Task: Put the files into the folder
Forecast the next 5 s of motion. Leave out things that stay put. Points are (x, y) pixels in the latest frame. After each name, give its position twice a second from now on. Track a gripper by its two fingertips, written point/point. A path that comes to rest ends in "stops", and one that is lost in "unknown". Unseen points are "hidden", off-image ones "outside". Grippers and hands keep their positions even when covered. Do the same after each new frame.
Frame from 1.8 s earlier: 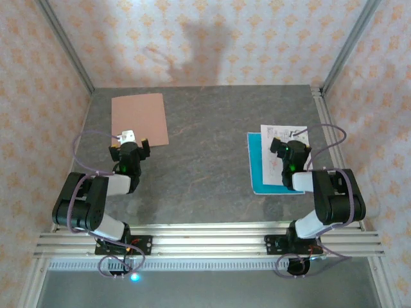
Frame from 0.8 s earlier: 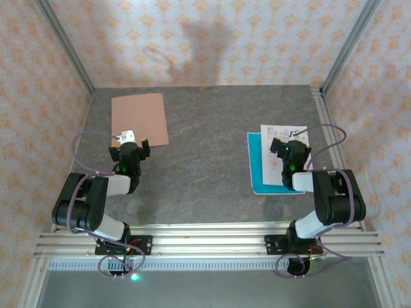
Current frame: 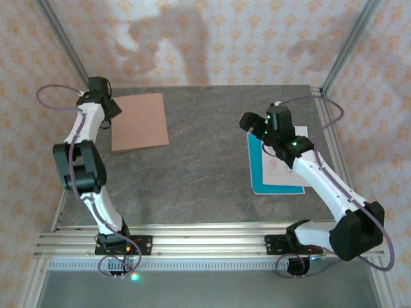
pinkish-brown folder: (139, 122) (139, 122) (163, 124) (185, 131) (196, 151) (192, 159) (191, 159) (191, 157) (190, 155) (193, 154) (196, 152)
robot's left gripper: (94, 122)/(111, 111) (106, 131)/(122, 123) (126, 130)/(132, 128) (165, 143)/(168, 143) (176, 172)/(177, 172) (167, 173)/(170, 174) (163, 172)/(169, 171) (164, 171)/(166, 170) (163, 169)/(165, 168) (158, 165)/(174, 164) (181, 167)/(202, 181)
robot's right gripper: (246, 119)/(264, 128) (236, 126)/(254, 133) (234, 129)/(251, 136) (239, 141)/(256, 149) (243, 154)/(254, 160) (225, 147)/(236, 154) (220, 145)/(231, 152) (214, 141)/(225, 148) (204, 145)/(214, 151) (209, 141)/(209, 141) (209, 140)/(209, 140)

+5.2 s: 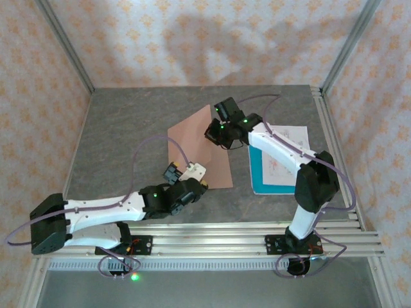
pinkish-brown folder: (197, 151) (192, 155) (186, 159) (180, 162) (179, 162) (179, 153) (181, 158) stops
robot's left gripper: (180, 165)/(201, 179) (186, 157)/(201, 165) (183, 161)/(184, 162) (163, 168)/(163, 168) (153, 164)/(153, 164) (114, 182)/(124, 171) (161, 147)/(173, 143) (207, 162)/(218, 162) (212, 162)/(223, 162) (226, 145)/(234, 145) (224, 152)/(225, 152)
robot's right gripper: (209, 138)/(209, 138) (209, 140)/(209, 140) (206, 130)/(219, 139) (202, 155)/(207, 159) (191, 164)/(195, 167) (210, 160)/(213, 162) (206, 149)/(216, 154) (250, 146)/(257, 152) (251, 157)/(258, 163) (252, 160)/(258, 165) (246, 160)/(251, 164)

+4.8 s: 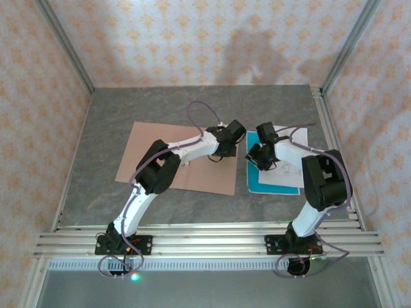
pinkish-brown folder: (179, 157) (181, 158) (179, 157) (175, 157) (174, 156) (185, 159) (200, 163) (211, 163) (216, 162) stops
teal booklet: (272, 163) (263, 163) (256, 163) (252, 162) (251, 162) (253, 164) (256, 166) (259, 162) (260, 156) (255, 156) (251, 156)
white printed sheet: (284, 156) (273, 155) (266, 155) (262, 154) (262, 154) (263, 156) (266, 157) (268, 153) (267, 147) (265, 147) (261, 147)
robot's left gripper: (223, 150)/(225, 151) (225, 152)/(225, 152) (219, 150)/(223, 150) (179, 143)/(189, 142) (177, 148)/(185, 148) (182, 149)/(185, 149) (207, 155)/(208, 155) (212, 155)/(213, 154) (217, 152)/(218, 152) (218, 152)/(218, 151) (211, 153)/(220, 150)
robot's right gripper: (249, 160)/(255, 164) (239, 161)/(244, 165) (231, 164)/(237, 167) (229, 162)/(234, 166) (229, 162)/(234, 165) (227, 161)/(232, 164) (224, 161)/(229, 164) (230, 157)/(236, 161) (238, 160)/(243, 164) (227, 160)/(233, 164) (235, 147)/(242, 154)

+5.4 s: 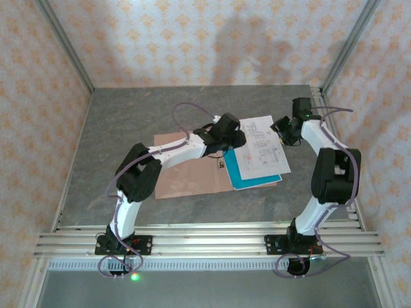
robot's right gripper: (273, 130)/(280, 138) (278, 114)/(285, 121) (272, 107)/(280, 113) (266, 112)/(274, 118) (264, 118)/(272, 122) (273, 129)/(282, 135) (272, 144)/(280, 152) (273, 143)/(280, 150) (274, 144)/(281, 151) (272, 143)/(278, 148) (272, 141)/(278, 147)

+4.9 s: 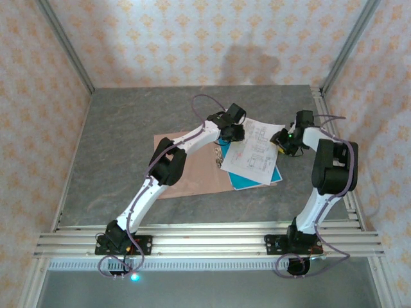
white printed sheet: (253, 151) (252, 150) (251, 149) (249, 145) (233, 122) (221, 135) (225, 153) (221, 152) (217, 151) (210, 155) (202, 154)
robot's left gripper: (237, 137)/(239, 137) (237, 137)/(239, 137) (237, 137)/(239, 137) (225, 137)/(235, 136) (177, 151)/(184, 148) (159, 178)/(164, 175) (153, 181)/(156, 179) (151, 180)/(152, 180) (150, 186)/(150, 186) stops
robot's right gripper: (272, 143)/(278, 148) (272, 137)/(277, 142) (274, 142)/(275, 142) (270, 133)/(270, 133) (239, 101)/(239, 101) (237, 125)/(237, 125) (240, 137)/(240, 137) (234, 136)/(234, 136) (229, 136)/(229, 136) (221, 141)/(221, 141) (217, 135)/(217, 135)

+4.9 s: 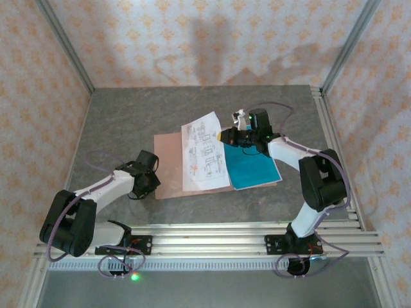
white printed sheet: (204, 153) (198, 154) (192, 155) (187, 157) (184, 156) (180, 157) (179, 158) (179, 162) stops
robot's left gripper: (151, 188)/(151, 188) (151, 188)/(151, 188) (151, 188)/(151, 188) (151, 188)/(151, 188) (151, 188)/(151, 188) (151, 188)/(151, 188) (151, 188)/(151, 188) (151, 188)/(151, 188) (151, 188)/(151, 188) (152, 185)/(152, 185) (187, 172)/(188, 172)
robot's right gripper: (218, 138)/(218, 138) (213, 137)/(213, 137) (206, 140)/(206, 140) (201, 140)/(201, 140) (196, 143)/(196, 143) (194, 141)/(194, 141) (192, 143)/(192, 143) (190, 148)/(190, 148) (190, 148)/(191, 148) (196, 141)/(208, 144) (218, 155)/(223, 159)

